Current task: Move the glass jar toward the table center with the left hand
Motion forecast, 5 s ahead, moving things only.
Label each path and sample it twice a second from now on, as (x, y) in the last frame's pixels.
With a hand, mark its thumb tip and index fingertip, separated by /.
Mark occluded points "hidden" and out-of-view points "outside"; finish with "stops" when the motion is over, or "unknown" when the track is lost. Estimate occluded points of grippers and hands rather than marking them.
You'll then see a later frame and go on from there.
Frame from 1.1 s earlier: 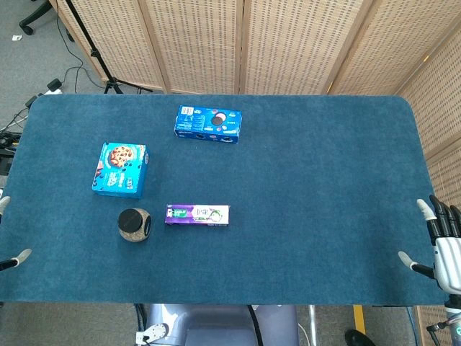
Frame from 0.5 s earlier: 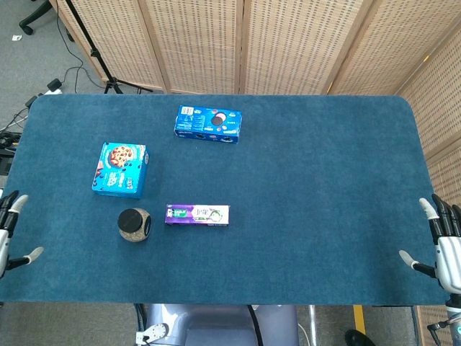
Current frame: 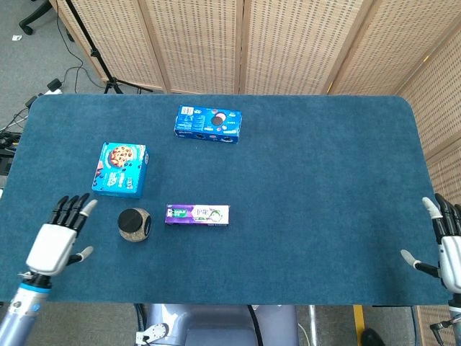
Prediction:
glass jar with black lid: (135, 225) (135, 225) (136, 222) (137, 218) (138, 215) (141, 209) (145, 205) (149, 200) (153, 195) (158, 190) (168, 186)
left robot hand: (92, 248)/(96, 200) (119, 243)/(130, 199) (128, 238)/(140, 196) (130, 234)/(141, 191) (131, 230)/(141, 187) (131, 223)/(141, 180) (133, 218)/(143, 174) (137, 213)/(147, 168) (139, 206)/(149, 161) (141, 196)/(152, 151) (150, 189)/(161, 145)
right robot hand: (402, 251)/(424, 198) (404, 250)/(427, 197) (406, 249)/(430, 196) (407, 248)/(432, 195) (408, 247)/(434, 195) stops

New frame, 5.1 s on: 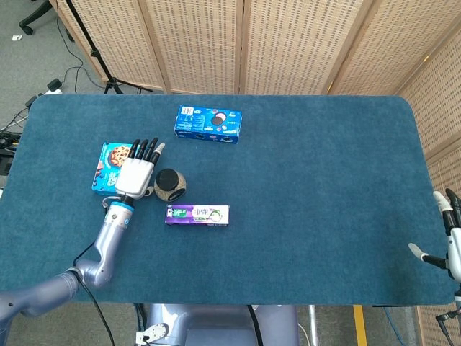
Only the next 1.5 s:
glass jar with black lid: (170, 185) (184, 182) (195, 182) (195, 182)
left robot hand: (152, 188)/(164, 143) (166, 183)/(179, 141) (177, 179)/(188, 133) (128, 177)/(130, 126)

